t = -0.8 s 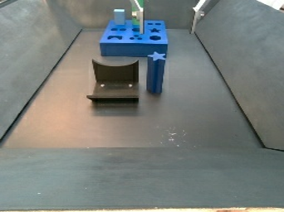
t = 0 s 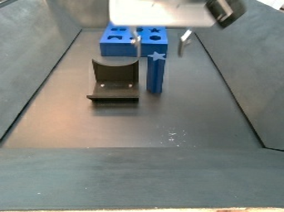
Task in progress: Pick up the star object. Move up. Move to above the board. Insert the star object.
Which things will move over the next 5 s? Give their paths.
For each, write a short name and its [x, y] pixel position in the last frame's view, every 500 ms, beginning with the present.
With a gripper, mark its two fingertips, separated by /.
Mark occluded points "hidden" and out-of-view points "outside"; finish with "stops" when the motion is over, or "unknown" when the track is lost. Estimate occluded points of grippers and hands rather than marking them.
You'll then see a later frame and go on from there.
blue star peg: [156, 73] [156, 73] [154, 73] [154, 73] [154, 73] [154, 61] [155, 41] [156, 15] [157, 0] hidden hidden
gripper: [141, 57]/[175, 57] [138, 69]/[170, 68] [145, 73]/[164, 72] [147, 73]/[161, 72] [147, 72]/[160, 71] [147, 58]/[161, 57] [146, 38]/[163, 37] [146, 9]/[165, 9] outside outside outside

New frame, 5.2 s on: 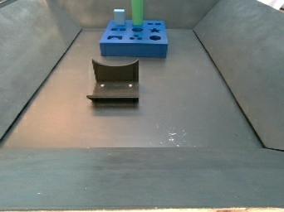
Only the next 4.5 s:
blue star peg: hidden hidden hidden hidden [159, 0] [158, 6] [156, 11] [154, 16] [155, 16] [155, 20]
gripper: outside outside outside outside outside [148, 6]/[158, 6] [149, 14]/[159, 13] [149, 14]/[160, 14] [150, 15]/[160, 15] [150, 21]/[159, 21]

